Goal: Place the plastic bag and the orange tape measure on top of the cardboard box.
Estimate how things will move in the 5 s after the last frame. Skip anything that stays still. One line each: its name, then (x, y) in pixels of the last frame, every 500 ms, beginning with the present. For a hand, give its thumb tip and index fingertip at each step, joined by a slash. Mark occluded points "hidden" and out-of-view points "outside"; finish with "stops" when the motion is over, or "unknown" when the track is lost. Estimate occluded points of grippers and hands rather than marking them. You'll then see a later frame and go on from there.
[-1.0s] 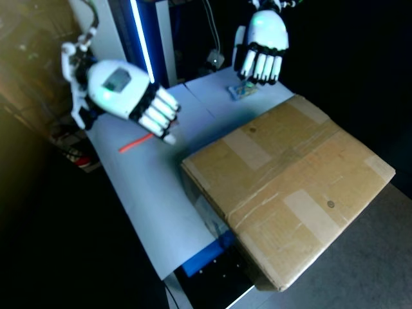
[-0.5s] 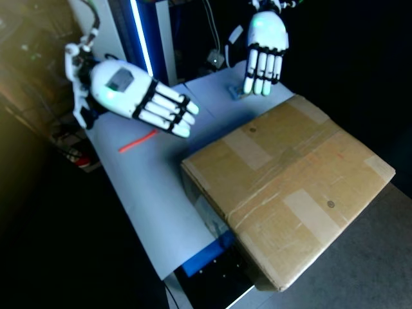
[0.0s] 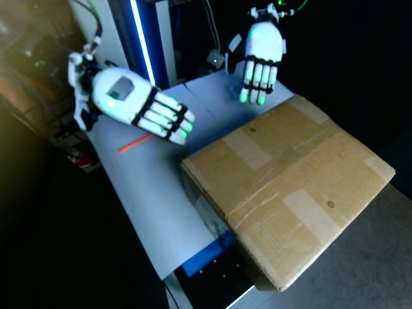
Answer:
orange tape measure: (150, 134) (150, 134) (150, 134) (152, 136) (156, 138) (154, 139) (163, 135) (175, 136) (187, 137) (221, 139) (247, 163)
small printed plastic bag: (243, 91) (243, 91) (243, 91) (246, 93) (250, 95) (262, 91) (272, 80) (290, 66) (309, 52) (326, 48) (338, 76)
white paper sheet: (241, 106) (241, 106) (241, 106) (242, 106) (243, 106) (252, 104) (256, 104) stops
left robot hand: (142, 93)/(192, 119) (145, 102)/(191, 127) (155, 111)/(186, 130) (163, 117)/(183, 131) (169, 122)/(181, 131) (165, 117)/(174, 122) (171, 111)/(181, 115) (181, 105)/(195, 108) (190, 100)/(209, 100) (222, 100)/(242, 99) (252, 126)/(276, 130)
right robot hand: (230, 73)/(243, 101) (232, 79)/(244, 107) (233, 85)/(244, 111) (238, 90)/(246, 110) (245, 95)/(252, 107) (255, 93)/(260, 100) (263, 82)/(269, 88) (279, 66)/(284, 72) (295, 50)/(300, 55) (309, 44)/(315, 50) (316, 72)/(321, 83)

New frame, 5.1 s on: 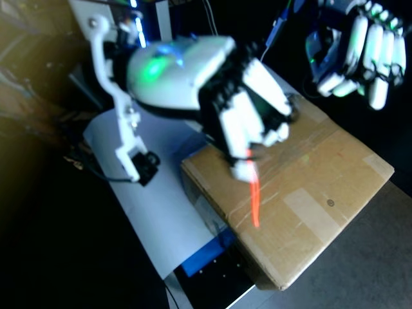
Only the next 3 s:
orange tape measure: (250, 169) (266, 185) (274, 184) (270, 190) (266, 188) (271, 178) (276, 167)
small printed plastic bag: (340, 83) (325, 123) (319, 134) (317, 137) (316, 135) (318, 136) (321, 136)
left robot hand: (256, 132)/(281, 137) (274, 145)/(299, 145) (282, 149)/(305, 148) (279, 149)/(302, 152) (274, 146)/(301, 151) (273, 145)/(309, 145) (272, 144)/(317, 140)
right robot hand: (317, 79)/(322, 91) (308, 113)/(319, 129) (302, 118)/(315, 144) (294, 119)/(315, 154) (291, 115)/(320, 154) (295, 114)/(328, 141) (299, 113)/(336, 127)

